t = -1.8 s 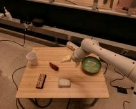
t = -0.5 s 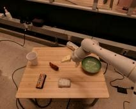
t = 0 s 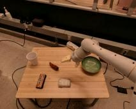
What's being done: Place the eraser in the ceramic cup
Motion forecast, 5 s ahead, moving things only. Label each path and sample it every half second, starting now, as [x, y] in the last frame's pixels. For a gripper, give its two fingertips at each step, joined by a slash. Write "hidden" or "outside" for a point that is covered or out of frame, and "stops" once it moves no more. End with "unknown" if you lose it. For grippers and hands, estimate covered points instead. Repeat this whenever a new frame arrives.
robot's right gripper: [75, 67]/[62, 64] [75, 67]/[62, 64] [74, 67]/[61, 64] [66, 68]/[52, 71] [63, 70]/[48, 73] [57, 72]/[42, 74] [56, 73]/[41, 75] [54, 74]/[39, 77] [51, 76]/[36, 78] [48, 77]/[34, 78] [51, 78]/[37, 79]

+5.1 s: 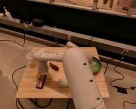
orange and black eraser: [41, 81] [39, 82] [38, 81] [38, 79] [37, 77] [36, 73] [34, 69] [35, 66] [37, 63] [37, 59] [33, 56]
robot's right gripper: [50, 79]/[38, 79] [43, 80]/[39, 80] [40, 78]/[40, 78] [41, 77]/[40, 77] [41, 75]/[40, 75] [39, 68]/[38, 67] [39, 65]/[38, 65] [38, 65]/[38, 65] [44, 61]/[43, 61] [44, 58]/[43, 57] [39, 56]/[39, 55]

